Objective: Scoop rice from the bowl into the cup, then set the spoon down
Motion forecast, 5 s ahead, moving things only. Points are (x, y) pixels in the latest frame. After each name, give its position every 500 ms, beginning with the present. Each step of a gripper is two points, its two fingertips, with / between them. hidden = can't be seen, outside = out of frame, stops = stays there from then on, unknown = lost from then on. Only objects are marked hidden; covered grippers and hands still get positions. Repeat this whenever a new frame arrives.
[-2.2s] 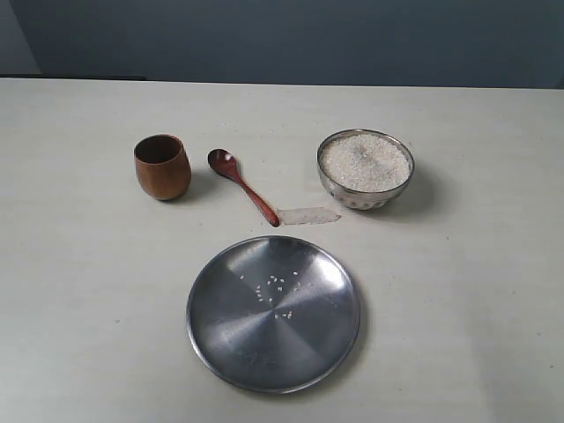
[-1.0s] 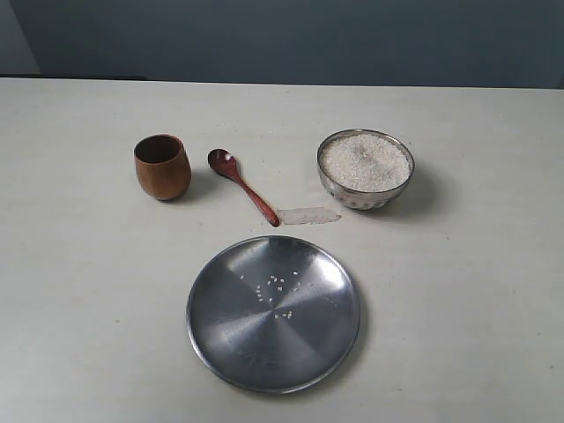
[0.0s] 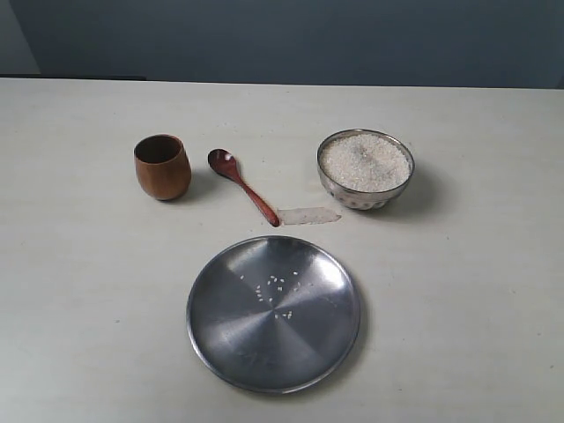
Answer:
robot's right gripper: outside outside outside outside outside (534, 76)/(534, 76) (403, 130)/(403, 130) (333, 156)/(333, 156) (298, 89)/(298, 89) (261, 157)/(261, 157) (263, 184)/(263, 184)

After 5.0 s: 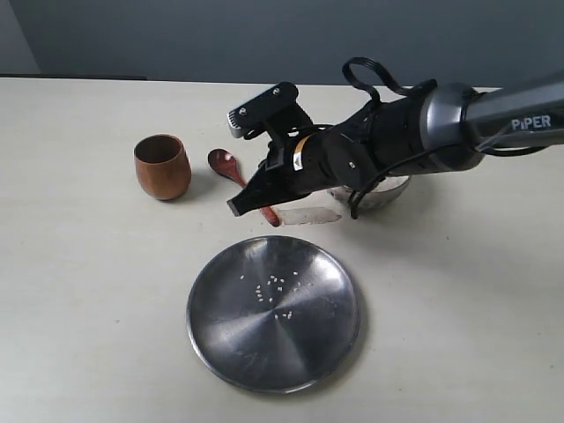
red-brown wooden spoon: (243, 187) (244, 186) (244, 186) (245, 177) (246, 156) (274, 135) (411, 112) (412, 141) (410, 156) (393, 161) (382, 165)
robot's right gripper: (263, 184)/(263, 184) (257, 208)/(277, 195) (256, 211)/(276, 197) (255, 221)/(277, 205) (263, 215)/(273, 208) (302, 167)/(312, 157) (454, 129)/(465, 115) (447, 167)/(454, 151) (451, 177)/(457, 161) (426, 181)/(432, 166) (399, 197)/(408, 184)

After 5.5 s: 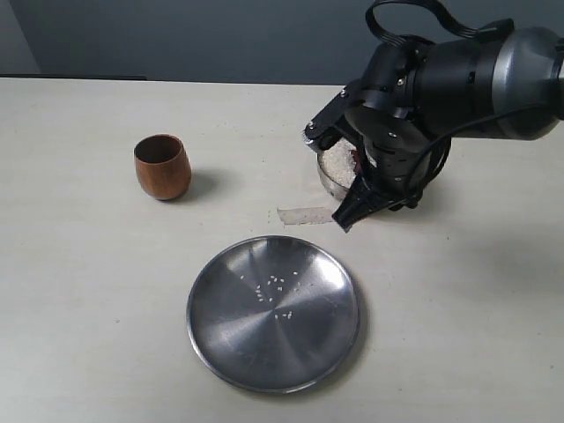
red-brown wooden spoon: (374, 165) (373, 164) (372, 164) (373, 163) (384, 164) (392, 164) (391, 158) (374, 150) (346, 133) (269, 119) (229, 125)
robot's right gripper: (389, 203)/(401, 192) (384, 207)/(396, 198) (380, 204)/(394, 196) (382, 200)/(396, 193) (392, 206)/(406, 198) (406, 203)/(419, 194) (406, 198)/(420, 189) (383, 190)/(398, 183) (352, 170)/(368, 166) (293, 153)/(306, 144) (245, 152)/(256, 143)

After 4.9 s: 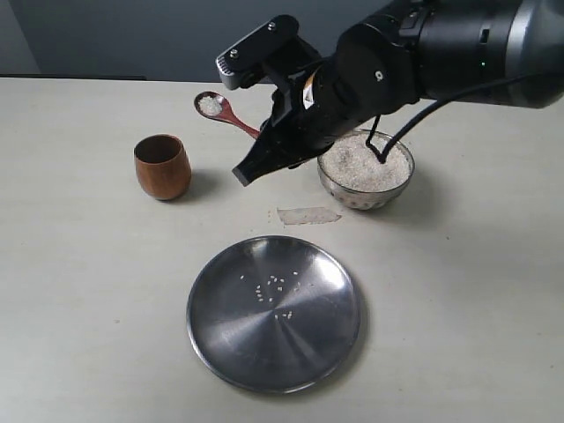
red-brown wooden spoon: (240, 125) (189, 127) (187, 142) (203, 137) (201, 141) (203, 141) (198, 151) (201, 147) (233, 140) (274, 248) (280, 286)
robot's right gripper: (269, 159)/(280, 149) (222, 157)/(233, 147) (222, 164)/(229, 151) (236, 158)/(242, 146) (227, 160)/(231, 146) (244, 152)/(247, 137) (229, 151)/(230, 135) (233, 152)/(236, 138) (261, 156)/(273, 145) (304, 305)/(318, 295) (299, 323)/(312, 313)

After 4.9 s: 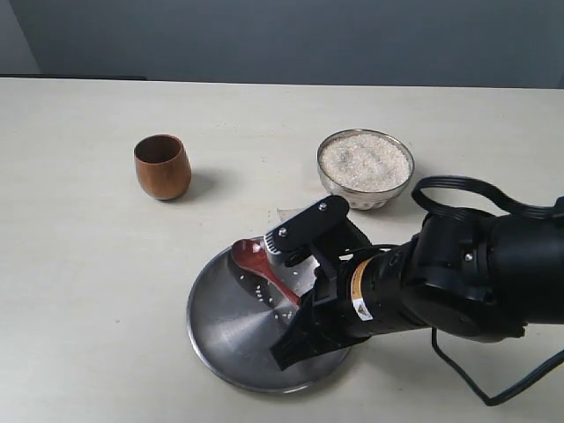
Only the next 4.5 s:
red-brown wooden spoon: (279, 284) (281, 295) (279, 299) stops
robot's right gripper: (299, 323)/(312, 313) (302, 340)/(315, 330) (297, 344)/(321, 325) (348, 280)/(374, 258) (483, 279)/(513, 255) (524, 283)/(557, 260) (542, 254)/outside outside outside outside

